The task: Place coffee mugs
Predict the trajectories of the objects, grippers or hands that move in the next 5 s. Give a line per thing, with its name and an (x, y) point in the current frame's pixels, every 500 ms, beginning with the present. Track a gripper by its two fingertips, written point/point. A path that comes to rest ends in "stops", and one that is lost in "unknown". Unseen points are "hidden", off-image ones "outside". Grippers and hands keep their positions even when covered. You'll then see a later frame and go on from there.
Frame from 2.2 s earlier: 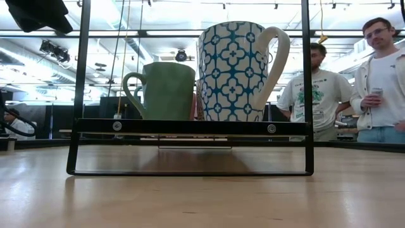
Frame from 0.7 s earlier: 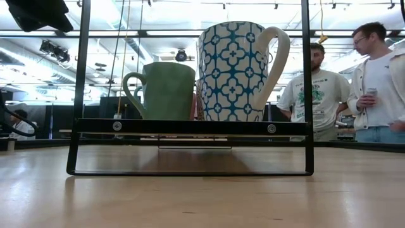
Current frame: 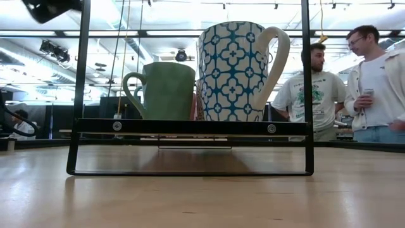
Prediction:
yellow faceted mug: hidden (390, 0) (323, 12) (288, 24) (266, 36) (257, 42) (257, 42) (255, 39) (252, 36) stops
robot's left gripper: (87, 9)/outside outside outside outside outside (232, 4)/outside (231, 18)/(237, 12) stops
robot's right gripper: outside outside (325, 16)/(325, 18) (281, 38)/(282, 39) (262, 47)/(263, 49) (260, 46)/(261, 47) (260, 45)/(261, 47) (260, 45)/(261, 46) (255, 42)/(256, 43) stops

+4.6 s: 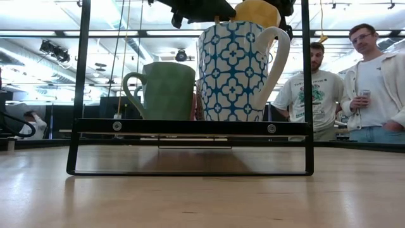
yellow faceted mug: (251, 35) (251, 36) (251, 37) (251, 37) (250, 15) (225, 2) (176, 0) (153, 16) (143, 38) (153, 62) (156, 64)
robot's left gripper: (231, 17)/(235, 13) (232, 17)/(235, 14) (232, 17)/(235, 14) (232, 17)/(235, 14) (231, 11)/(234, 8) outside outside outside (119, 8)/(119, 0) (127, 37)/(128, 31) (125, 44)/(125, 37)
robot's right gripper: (255, 41)/(255, 43) (255, 41)/(255, 43) (253, 39)/(255, 43) (249, 35)/(253, 45) (258, 14)/(262, 26) outside/(277, 9) outside/(281, 10) outside/(281, 4) outside/(277, 1) stops

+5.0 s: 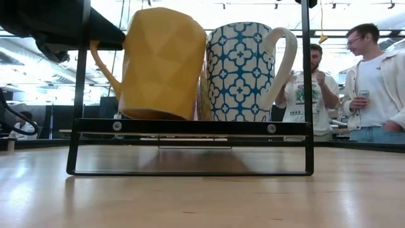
robot's left gripper: (124, 45)/(124, 38) (122, 49)/(121, 42) (122, 52)/(120, 38) (121, 37)/(119, 16) outside outside (109, 19)/(102, 7) (99, 41)/(93, 31) (99, 51)/(92, 42) stops
robot's right gripper: outside/(277, 0) outside/(277, 0) outside/(277, 0) outside/(277, 0) outside outside outside outside outside outside/(332, 11) (330, 26)/(321, 36)

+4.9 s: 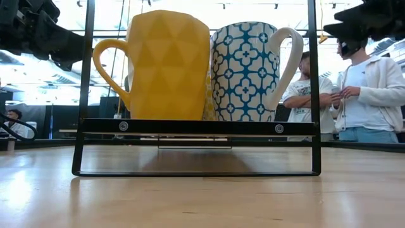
robot's left gripper: (98, 52)/(91, 43) (98, 52)/(91, 43) (98, 52)/(91, 43) (100, 52)/(94, 46) (106, 55)/(100, 48) stops
robot's right gripper: (333, 19)/(323, 30) (327, 43)/(319, 51) (319, 53)/(312, 59) (316, 56)/(311, 61) stops

